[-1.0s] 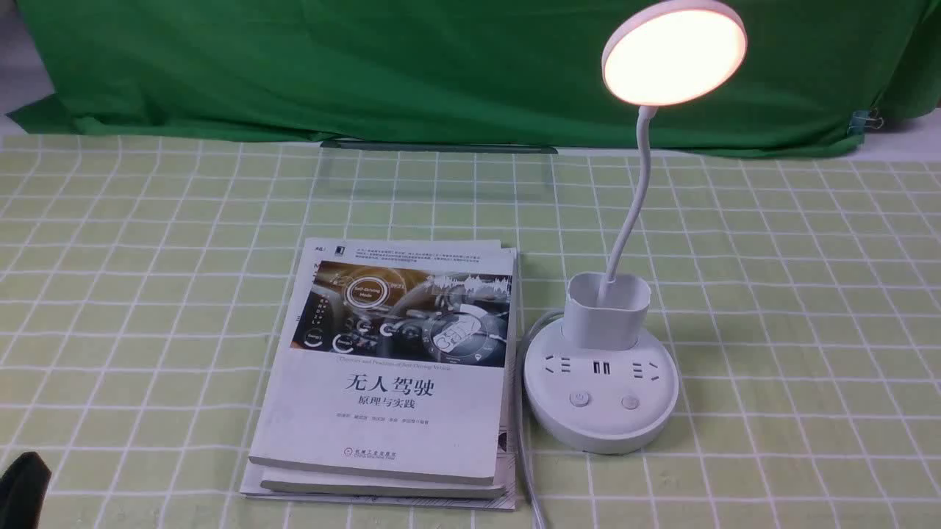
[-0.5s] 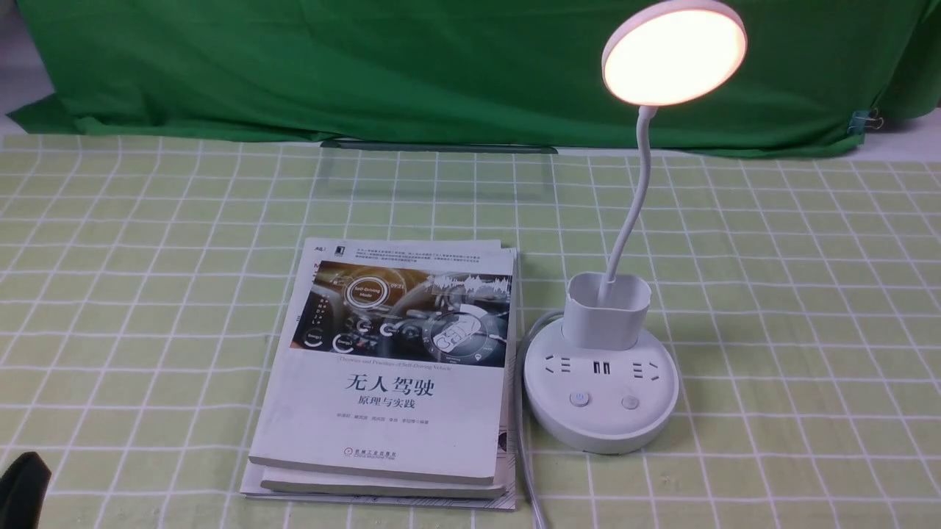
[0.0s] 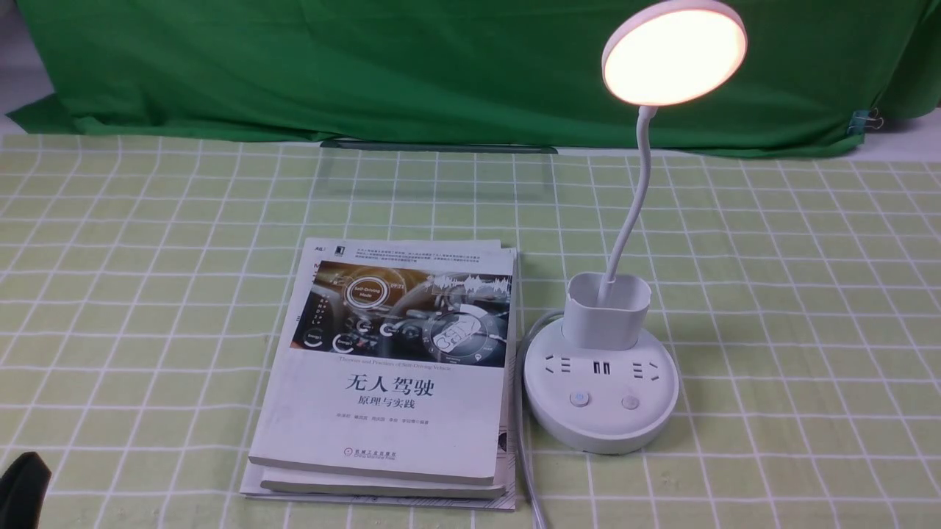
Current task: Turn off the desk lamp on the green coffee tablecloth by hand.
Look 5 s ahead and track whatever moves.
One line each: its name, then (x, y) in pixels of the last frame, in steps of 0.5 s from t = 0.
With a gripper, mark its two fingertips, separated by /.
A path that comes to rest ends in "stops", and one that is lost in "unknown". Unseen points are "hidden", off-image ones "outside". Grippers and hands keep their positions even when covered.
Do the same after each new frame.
robot's right gripper: outside outside outside (935, 422)/outside (814, 396)/(820, 394) (749, 376)/(754, 374) (640, 373)/(644, 370) (612, 361)/(616, 359) (608, 371)/(612, 369) (611, 358)/(616, 356) (611, 371)/(615, 369)

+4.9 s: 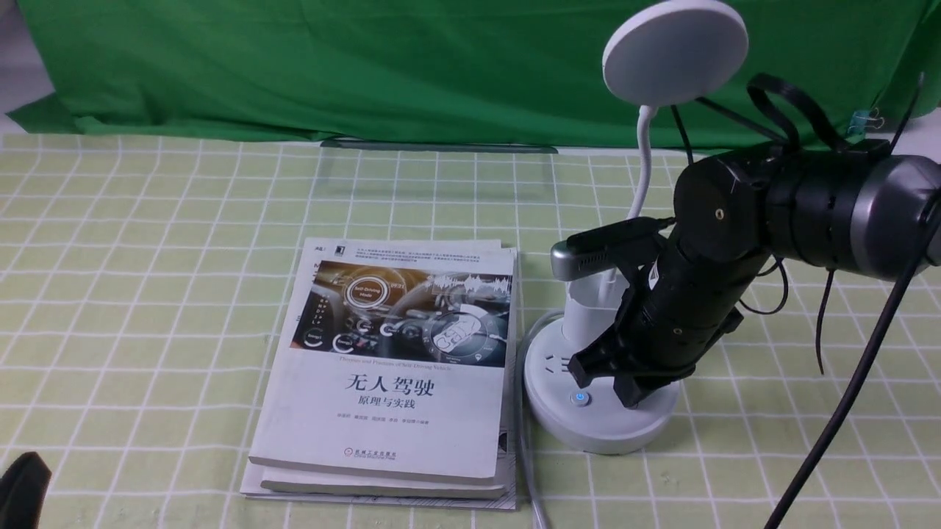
robot's right gripper: (609, 374)/(613, 372) (614, 350)/(618, 348) (609, 375)/(613, 373) (708, 417)/(713, 415) (779, 352)/(785, 348) outside outside outside outside stops

